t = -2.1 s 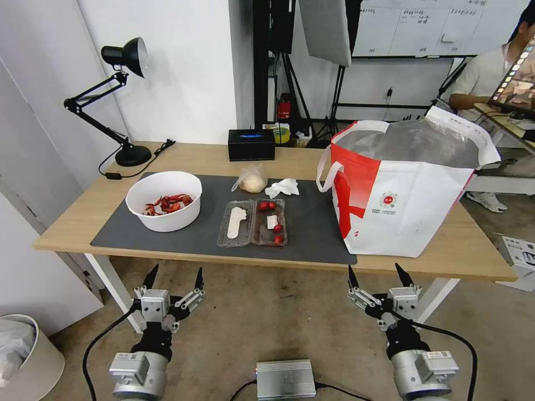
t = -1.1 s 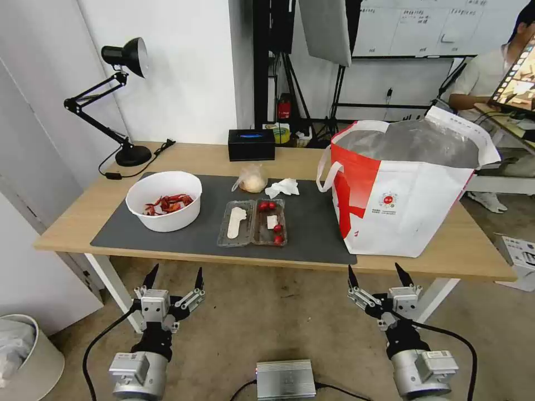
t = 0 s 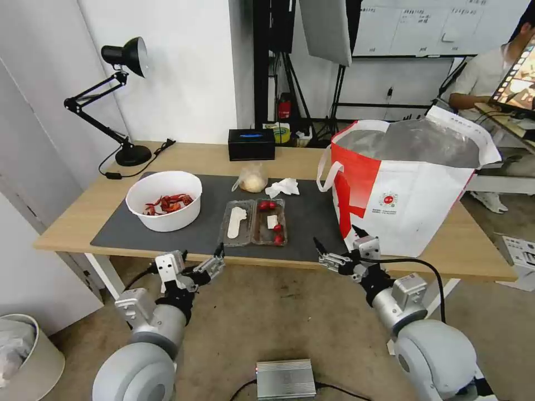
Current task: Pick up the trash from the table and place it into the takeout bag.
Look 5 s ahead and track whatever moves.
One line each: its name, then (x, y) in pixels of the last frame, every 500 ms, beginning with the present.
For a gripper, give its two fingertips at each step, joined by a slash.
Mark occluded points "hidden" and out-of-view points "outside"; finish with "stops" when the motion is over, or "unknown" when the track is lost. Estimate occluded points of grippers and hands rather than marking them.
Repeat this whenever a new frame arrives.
clear plastic clamshell box with cherry tomatoes: (252, 222) (252, 222) (252, 222) (252, 222) (252, 222) (252, 222) (252, 222) (252, 222) (254, 219) (260, 217) (266, 219)
robot's left gripper: (186, 254)/(223, 244) (208, 273)/(237, 254) (212, 277)/(236, 253) (219, 263)/(238, 237) (230, 255)/(247, 227) (241, 255)/(258, 227) (245, 251)/(261, 223) (240, 245)/(255, 217) (239, 239)/(253, 211) (240, 232)/(254, 205) (246, 226)/(259, 199)
robot's right gripper: (353, 228)/(315, 240) (345, 224)/(308, 237) (339, 219)/(303, 234) (345, 216)/(309, 231) (345, 219)/(310, 234) (350, 218)/(314, 232) (354, 218)/(318, 232) (353, 220)/(317, 234) stops

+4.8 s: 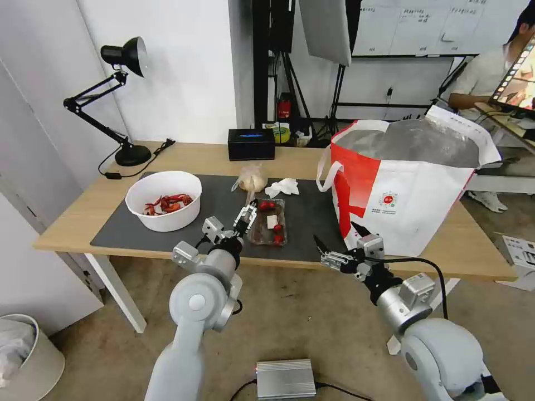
robot's left gripper: (242, 229)/(255, 202) (262, 229)/(278, 203) (247, 216)/(268, 203) (266, 216)/(274, 219) (271, 227)/(271, 227) (272, 228)/(272, 228) (274, 229)/(274, 229) stops
robot's right gripper: (353, 225)/(315, 238) (360, 224)/(322, 237) (363, 225)/(325, 238) (362, 221)/(325, 232) (343, 217)/(314, 215) (319, 212)/(294, 203) (305, 213)/(280, 200) (296, 213)/(273, 199) (291, 213)/(269, 197) (287, 214)/(265, 199) (283, 216)/(263, 200)

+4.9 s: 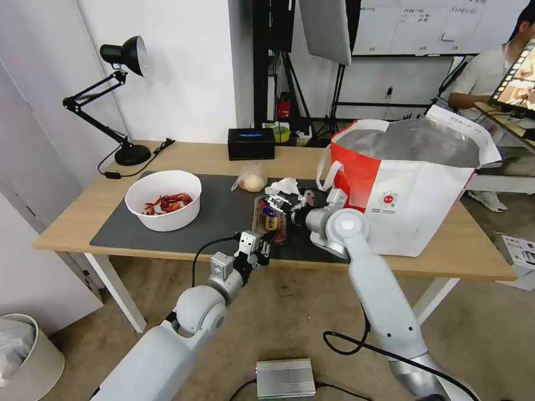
clear plastic clamshell box with cherry tomatoes: (269, 221) (269, 221) (269, 221) (268, 220) (264, 220) (261, 221) (262, 220) (264, 211) (281, 186) (322, 143) (368, 112)
robot's left gripper: (275, 231)/(275, 231) (275, 231)/(275, 232) (276, 233)/(276, 233) (277, 232)/(277, 232) (278, 231)/(278, 231) (275, 229)/(275, 229) (252, 223)/(252, 223) (221, 214)/(235, 217) (191, 226)/(225, 231) (193, 231)/(229, 236) (201, 235)/(236, 239)
robot's right gripper: (284, 216)/(263, 200) (281, 217)/(261, 200) (281, 217)/(261, 200) (278, 217)/(261, 202) (271, 212)/(264, 206) (268, 211)/(268, 211) (270, 207)/(269, 207) (271, 200)/(271, 200) (281, 170)/(281, 170) (323, 119)/(322, 119) (386, 87)/(386, 87)

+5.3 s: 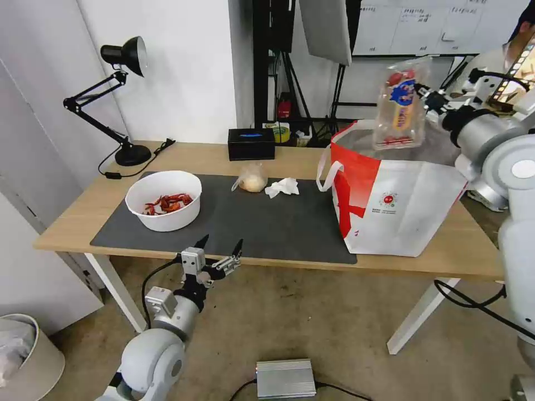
clear plastic clamshell box with cherry tomatoes: (401, 104) (407, 123) (400, 138) hidden hidden hidden hidden hidden hidden hidden hidden
robot's left gripper: (207, 237)/(242, 241) (209, 237)/(244, 241) (208, 236)/(244, 240) (209, 234)/(244, 239) (207, 231)/(243, 236) (202, 230)/(238, 234) (191, 229)/(227, 235) (188, 237)/(223, 244) (183, 248)/(217, 255) stops
robot's right gripper: (418, 86)/(418, 86) (423, 107)/(423, 107) (415, 120)/(415, 120) (419, 124)/(408, 119) (426, 125)/(397, 112) (386, 125)/(353, 125) (345, 186)/(313, 200) (351, 219)/(318, 230) (355, 237)/(323, 245) (345, 244)/(315, 252) (325, 233)/(295, 241)

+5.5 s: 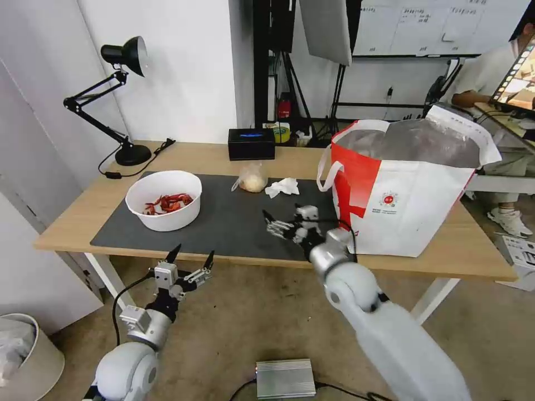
crumpled white tissue: (283, 188) (283, 188) hidden hidden hidden hidden hidden hidden hidden (285, 183) (311, 141)
robot's left gripper: (179, 247)/(214, 252) (175, 246)/(210, 251) (180, 248)/(214, 254) (183, 250)/(217, 255) (186, 252)/(219, 258) (190, 252)/(223, 258) (192, 254)/(226, 260) (195, 254)/(228, 260) (196, 253)/(229, 259) (194, 252)/(228, 259) (191, 256)/(225, 262)
robot's right gripper: (295, 205)/(264, 212) (282, 181)/(252, 186) (283, 178)/(253, 182) (293, 180)/(265, 183) (294, 182)/(266, 185) (295, 184)/(269, 187) (291, 187)/(272, 189) (284, 189)/(280, 189) (284, 182)/(284, 182) (279, 188)/(279, 188) (299, 145)/(299, 145)

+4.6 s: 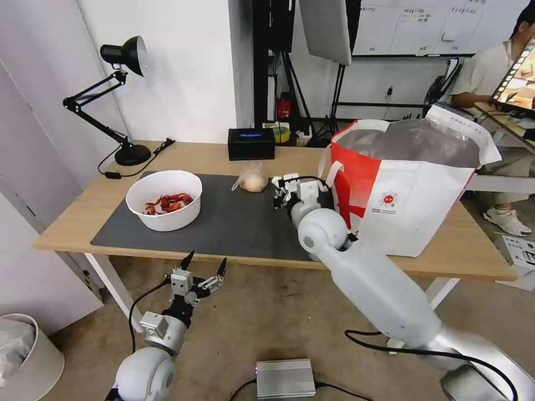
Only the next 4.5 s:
crumpled white tissue: (285, 183) (318, 130) (370, 124) (397, 129) hidden hidden hidden hidden hidden hidden
robot's right gripper: (279, 190)/(279, 190) (312, 133)/(312, 133) (367, 114)/(367, 114) (393, 139)/(390, 139) (414, 142)/(386, 139) (424, 143)/(382, 140) (403, 106)/(361, 104) (351, 170)/(315, 181) (355, 229)/(320, 242) (352, 260)/(318, 270)

